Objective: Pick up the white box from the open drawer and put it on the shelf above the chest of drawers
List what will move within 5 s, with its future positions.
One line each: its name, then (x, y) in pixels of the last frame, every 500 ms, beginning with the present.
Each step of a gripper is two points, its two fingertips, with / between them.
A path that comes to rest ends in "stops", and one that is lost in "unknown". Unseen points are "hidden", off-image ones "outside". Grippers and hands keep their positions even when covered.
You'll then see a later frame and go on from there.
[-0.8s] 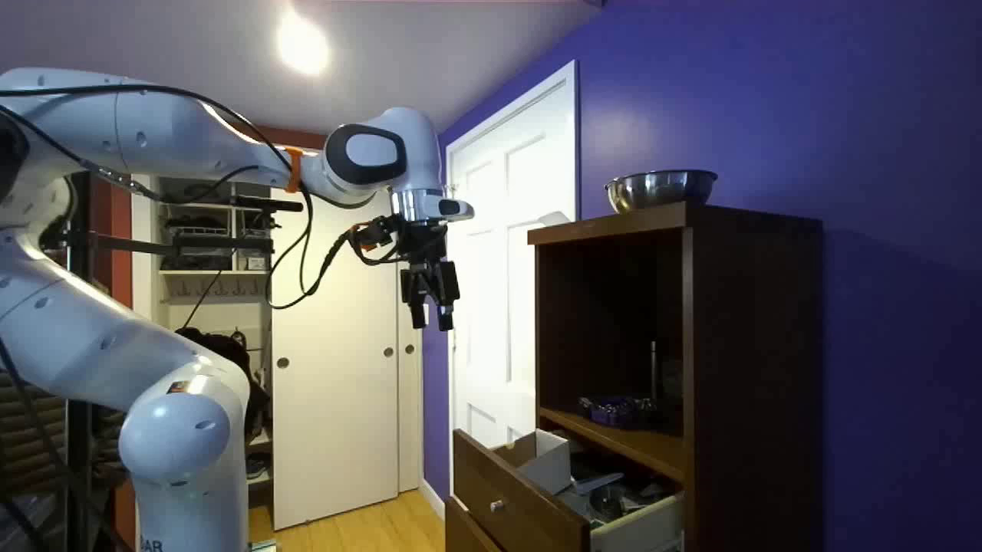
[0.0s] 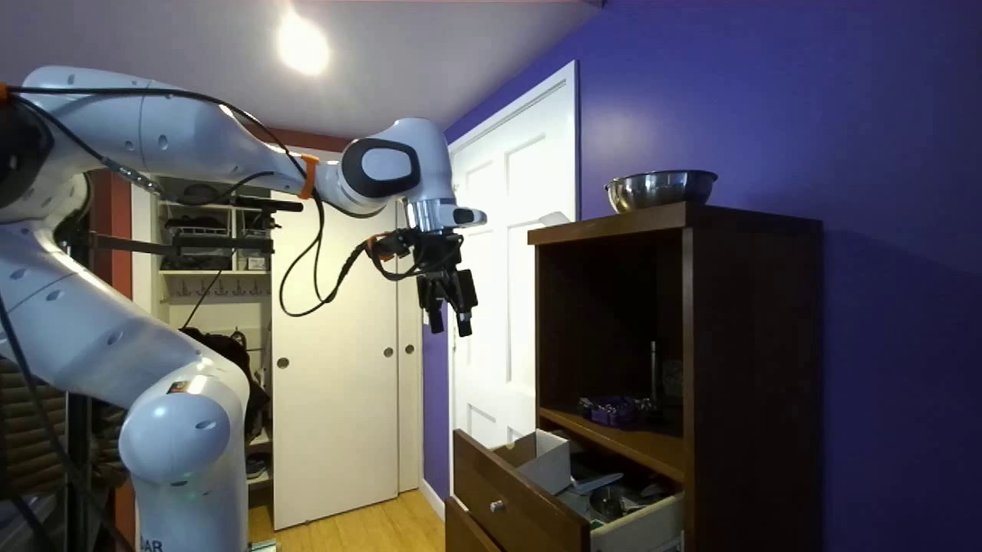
white box: (531, 468) (531, 468) (531, 468) (531, 468) (531, 468) (531, 468) (535, 464) (543, 434) (559, 386) (588, 370) (618, 370)
gripper: (467, 336)/(441, 333) (498, 389)/(467, 380) (523, 410)/(489, 395) (542, 420)/(508, 407) (542, 458)/(514, 439) (536, 472)/(522, 462) (532, 475)/(531, 474) (532, 441)/(531, 440) (551, 391)/(550, 390) (568, 379)/(567, 378) (615, 367)/(614, 366)

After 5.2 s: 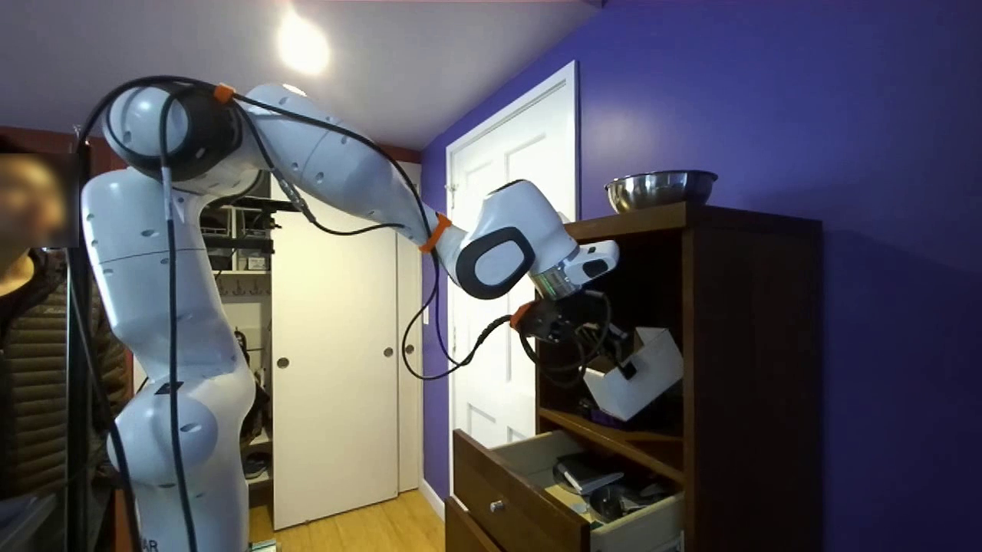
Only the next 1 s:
white box: (632, 373) (652, 407) (652, 419)
gripper: (629, 374)/(628, 374) (655, 393)/(650, 391) (670, 376)/(645, 370)

